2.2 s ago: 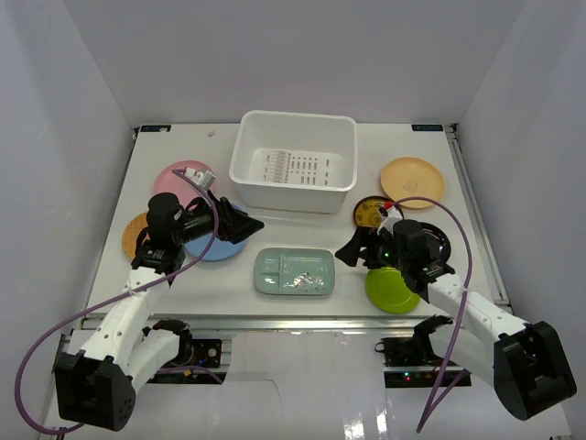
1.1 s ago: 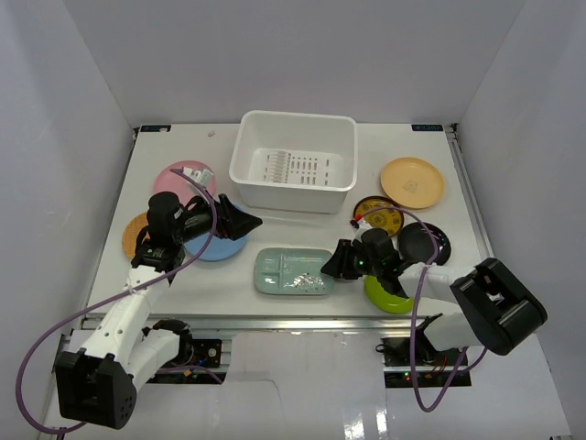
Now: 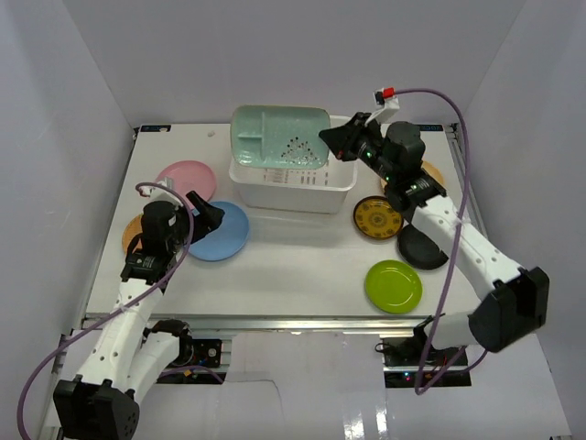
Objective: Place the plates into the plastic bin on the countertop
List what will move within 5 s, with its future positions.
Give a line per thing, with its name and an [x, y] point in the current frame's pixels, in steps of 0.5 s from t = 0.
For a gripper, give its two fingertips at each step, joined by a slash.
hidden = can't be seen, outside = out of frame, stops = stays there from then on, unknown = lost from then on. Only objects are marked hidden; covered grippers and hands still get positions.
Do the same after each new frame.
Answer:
teal rectangular divided plate: [280, 137] [300, 165] [297, 166] stops
blue plate: [217, 230] [217, 230] [217, 230] [217, 230] [229, 230] [219, 175] [248, 137] [303, 137] [308, 159] [313, 161] [313, 161]
pale orange plate: [412, 182] [412, 182] [412, 182] [412, 182] [412, 182] [412, 182] [412, 182] [412, 182] [412, 182] [414, 160] [390, 110]
robot's left gripper: [201, 223]/[222, 211] [189, 256]/[210, 236] [191, 267]/[210, 246] [198, 262]/[209, 250] [203, 253]/[203, 253] [179, 197]/[179, 197] [226, 144]/[226, 144] [273, 142]/[273, 142] [269, 156]/[288, 150] [217, 108]/[240, 98] [143, 194]/[157, 175]
robot's right gripper: [322, 132]/[322, 132] [332, 159]/[332, 159] [320, 158]/[329, 160] [312, 149]/[335, 152] [314, 142]/[338, 140] [367, 174]/[370, 175] [419, 182]/[434, 192] [436, 186]/[456, 204] [431, 194]/[443, 206] [435, 195]/[435, 195] [426, 112]/[426, 112]

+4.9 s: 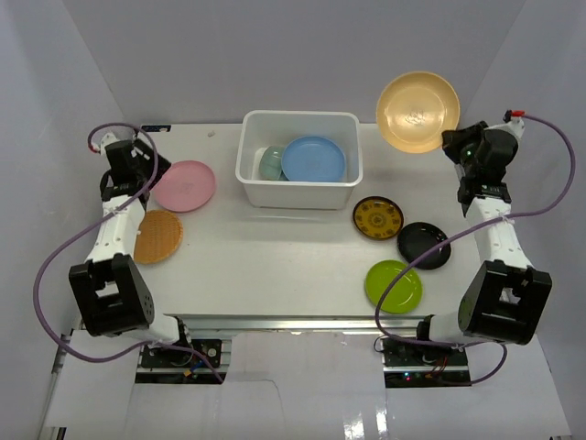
pale orange plate: [418, 112] [313, 114] [295, 161] stops
pink plate: [185, 185] [185, 185] [185, 185] [181, 173] [191, 94] [311, 126] [312, 161] stops
robot's left gripper: [148, 178]/[164, 160] [143, 193]/[156, 177] [153, 198]/[162, 188] [161, 192]/[161, 192] [156, 116]/[156, 116] [283, 135]/[283, 135] [271, 148]/[293, 140] [199, 130]/[229, 125] [136, 199]/[168, 186] [136, 205]/[169, 193] [141, 200]/[174, 190]
robot's right gripper: [443, 132]/[443, 132] [336, 122]/[336, 122] [323, 145]/[330, 146] [317, 143]/[333, 145] [343, 145]/[356, 145] [372, 175]/[372, 175] [340, 202]/[353, 200] [247, 244]/[263, 235] [180, 255]/[199, 247] [171, 243]/[188, 244] [173, 238]/[174, 238]

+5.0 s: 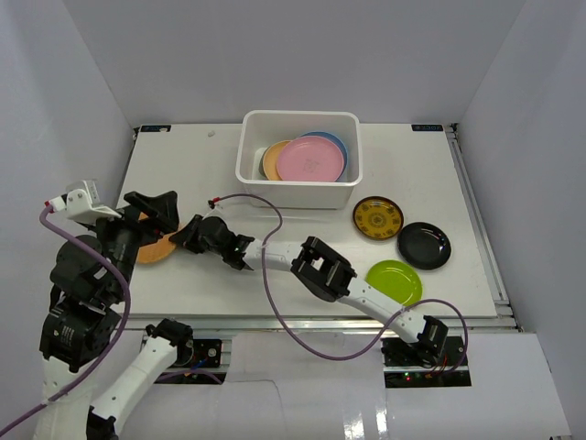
pink plate: [310, 161] [310, 161] [310, 161] [308, 161] [299, 162] stops
woven wicker plate: [151, 236] [180, 204] [253, 137] [303, 153] [299, 163] stops
lime green plate: [394, 286] [394, 286] [394, 286] [394, 286] [394, 286] [392, 289] [389, 294] [362, 273] [343, 208] [323, 151] [307, 130]
black plate: [424, 246] [424, 246] [424, 246] [424, 246] [424, 246] [424, 246] [424, 246] [424, 246] [422, 244] [428, 230] [411, 195]
robot's left gripper: [140, 201]/[173, 190] [139, 178]/[173, 169] [193, 167]/[221, 165] [272, 222]/[294, 218] [327, 271]/[350, 274] [362, 277]/[379, 282] [367, 279]/[367, 279] [336, 258]/[336, 258] [314, 205]/[314, 205] [290, 144]/[290, 144] [275, 128]/[275, 128]
robot's right gripper: [172, 238]/[174, 239] [199, 238]/[199, 238] [282, 127]/[283, 127] [320, 152]/[322, 152] [320, 141]/[342, 143] [399, 170]/[411, 173] [419, 220]/[438, 237] [451, 246]/[464, 267] [437, 248]/[443, 261] [445, 256]/[445, 256] [451, 210]/[451, 210]

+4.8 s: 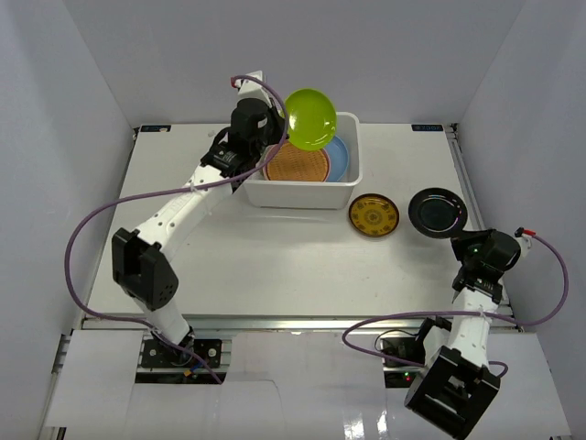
lime green plate: [309, 119] [302, 149] [297, 167] stops
black plate: [438, 213] [362, 162] [311, 141] [299, 164] [296, 169] stops
yellow patterned plate with brown rim: [374, 214] [374, 214] [374, 214] [374, 214] [374, 214] [374, 214] [391, 164] [344, 134] [298, 164] [297, 169] [297, 170]
robot's left gripper: [281, 120]/[281, 120] [263, 159]/[270, 157] [245, 137]/[272, 130] [229, 149]/[255, 147] [229, 210]/[252, 216] [230, 227]/[254, 233] [230, 228]/[254, 233] [227, 226]/[252, 232] [223, 224]/[249, 229] [221, 212]/[247, 216] [195, 193]/[225, 199]
robot's right gripper: [455, 230]/[455, 230] [389, 146]/[389, 146] [330, 130]/[330, 130] [311, 138]/[335, 142] [406, 211]/[423, 223] [395, 221]/[400, 226] [429, 191]/[429, 191] [353, 125]/[353, 125] [311, 145]/[334, 149] [355, 139]/[381, 134] [407, 183]/[435, 184]

